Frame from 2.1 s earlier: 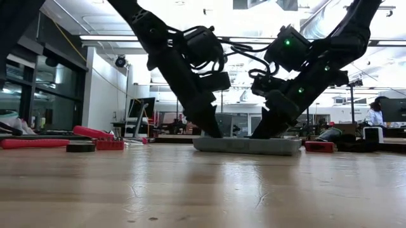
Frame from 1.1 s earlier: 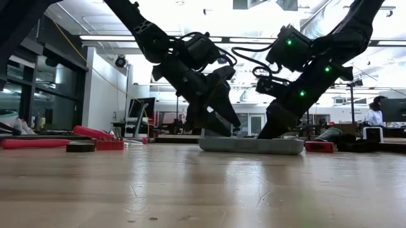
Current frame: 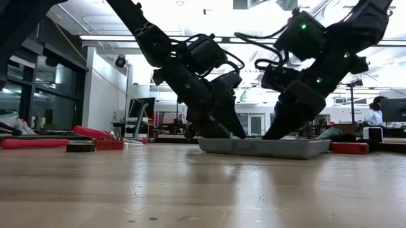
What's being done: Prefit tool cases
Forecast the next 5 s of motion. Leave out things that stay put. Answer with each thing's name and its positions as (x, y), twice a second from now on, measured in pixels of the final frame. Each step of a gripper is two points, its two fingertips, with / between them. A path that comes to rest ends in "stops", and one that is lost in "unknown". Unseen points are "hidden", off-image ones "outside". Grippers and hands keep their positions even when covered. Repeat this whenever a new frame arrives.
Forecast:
gray plastic tool case: (264, 148) (268, 149) (263, 148) (264, 148) (277, 148) (292, 148) (296, 148) (296, 148) (303, 149) stops
red tape measure: (349, 148) (356, 148) (357, 149) (357, 149) (357, 149) (357, 149) (357, 149) (357, 149) hidden hidden hidden
robot's left gripper: (233, 146)/(243, 137) (233, 151)/(243, 142) (234, 156)/(246, 148) (236, 154)/(248, 146) (240, 150)/(251, 143) (252, 132)/(261, 125) (253, 131)/(261, 125) (252, 127)/(259, 127) (254, 143)/(261, 144) (251, 144)/(259, 146) (251, 128)/(255, 129)
robot's right gripper: (263, 144)/(263, 144) (276, 141)/(276, 141) (270, 151)/(270, 151) (266, 150)/(266, 150) (258, 142)/(258, 142) (248, 133)/(248, 133) (262, 122)/(262, 123) (270, 126)/(270, 132) (271, 141)/(270, 147) (270, 141)/(269, 147) (261, 135)/(261, 141)

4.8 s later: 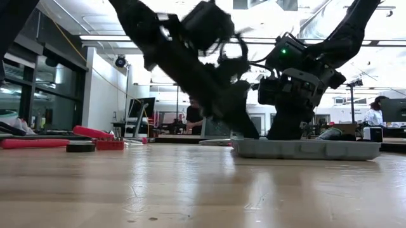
robot's left gripper: (252, 133)/(259, 134) (237, 137)/(241, 140) (238, 137)/(243, 140) (241, 152)/(246, 155) (251, 146)/(256, 149) (251, 146)/(257, 149) (251, 146)/(257, 149) (244, 122)/(248, 126) (204, 91)/(206, 88) (214, 71)/(215, 66) (222, 66)/(222, 56)
robot's right gripper: (268, 141)/(268, 147) (259, 139)/(259, 145) (252, 145)/(253, 151) (258, 140)/(258, 148) (255, 138)/(254, 146) (260, 139)/(257, 146) (258, 136)/(257, 145) (237, 102)/(238, 111) (270, 72)/(270, 80) (288, 81)/(288, 89) (277, 84)/(280, 96)

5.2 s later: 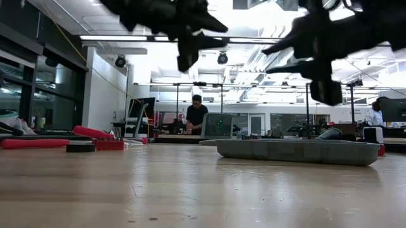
gray plastic tool case: (298, 151) (298, 151) (298, 151) (297, 151) (282, 150) (263, 149) (261, 149) (258, 148) (259, 148) (266, 148) (271, 148)
red screwdriver bit holder: (251, 139) (251, 139) (251, 139) (249, 139) (239, 139) (229, 139) (227, 139) (224, 139) (225, 139) (231, 139) (235, 139)
robot's left gripper: (225, 43)/(226, 31) (201, 51)/(200, 43) (176, 69)/(174, 62) (179, 72)/(176, 66) (177, 74)/(175, 68) (176, 73)/(174, 67) (202, 105)/(200, 102) (220, 120)/(220, 117) (219, 129)/(224, 120) (223, 127)/(229, 115) (222, 119)/(217, 114)
robot's right gripper: (265, 56)/(268, 71) (259, 74)/(267, 85) (237, 117)/(247, 128) (254, 130)/(265, 140) (238, 143)/(248, 152) (234, 147)/(244, 155) (231, 145)/(241, 153) (227, 142)/(236, 150) (227, 137)/(237, 145) (236, 131)/(245, 139) (248, 118)/(258, 126)

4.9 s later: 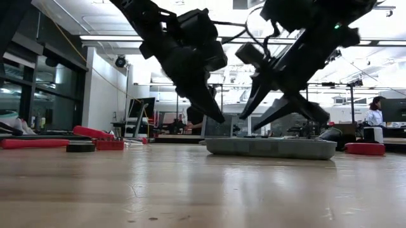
gray plastic tool case: (271, 148) (271, 148) (256, 148) (248, 149) (240, 149) (240, 149) (240, 149) (240, 149) (240, 149) (239, 149) (236, 149)
red screwdriver bit holder: (235, 139) (235, 139) (214, 130) (206, 122) (200, 93) (190, 113) (222, 100) (216, 82) (215, 102) (240, 109) (235, 131)
robot's left gripper: (222, 120)/(219, 113) (233, 125)/(227, 120) (207, 151)/(203, 146) (201, 150)/(201, 149) (205, 90)/(205, 91) (197, 114)/(197, 115) (218, 115)/(218, 115) (205, 2)/outside (228, 117)/(228, 116) (244, 122)/(244, 123) (236, 142)/(235, 150)
robot's right gripper: (243, 120)/(252, 128) (271, 120)/(281, 129) (294, 129)/(306, 137) (288, 128)/(299, 136) (258, 99)/(267, 110) (271, 115)/(281, 124) (276, 114)/(287, 124) (265, 94)/(274, 106) (264, 96)/(274, 107) (306, 108)/(316, 115) (304, 106)/(315, 114)

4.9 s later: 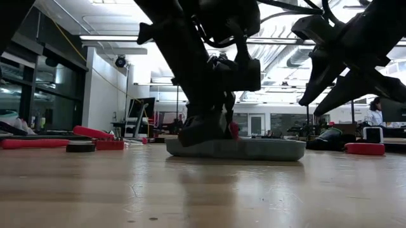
gray plastic tool case: (235, 149) (237, 151) (230, 151) (228, 151) (228, 151) (228, 151) (243, 151) (248, 151) (251, 151) (254, 151) (258, 150)
red screwdriver bit holder: (233, 130) (243, 135) hidden hidden hidden hidden hidden hidden hidden hidden hidden
robot's left gripper: (234, 144)/(233, 150) (243, 141)/(241, 151) (228, 116)/(225, 116) (205, 116)/(201, 111) (219, 128)/(219, 128) (217, 143)/(217, 143) (221, 132)/(221, 132) (223, 140)/(227, 130) (226, 155)/(233, 141) (226, 156)/(232, 144) (242, 161)/(252, 151)
robot's right gripper: (304, 106)/(315, 114) (305, 107)/(316, 114) (307, 109)/(318, 116) (254, 109)/(258, 113) (248, 134)/(248, 134) (246, 138)/(246, 138) (256, 145)/(256, 145) (257, 146)/(257, 146) (269, 154)/(269, 154) (269, 151)/(269, 151) (267, 144)/(267, 144)

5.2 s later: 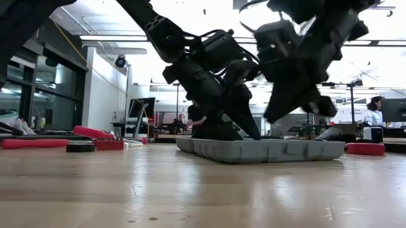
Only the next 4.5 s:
gray plastic tool case: (260, 150) (248, 149) (248, 148) (271, 149) (277, 150) (286, 149) (285, 149) (282, 149) (277, 150) (269, 150)
robot's left gripper: (241, 160)/(250, 151) (252, 152)/(263, 141) (270, 139)/(281, 125) (258, 118)/(271, 104) (206, 150)/(220, 146) (207, 141)/(218, 137) (257, 90)/(266, 78) (220, 141)/(231, 135) (194, 137)/(203, 134) (234, 92)/(242, 82)
robot's right gripper: (269, 121)/(269, 121) (299, 124)/(299, 124) (291, 126)/(291, 126) (317, 142)/(317, 142) (337, 148)/(337, 148) (327, 138)/(327, 138) (312, 135)/(312, 135) (312, 136)/(312, 136) (295, 132)/(295, 132) (277, 126)/(277, 126)

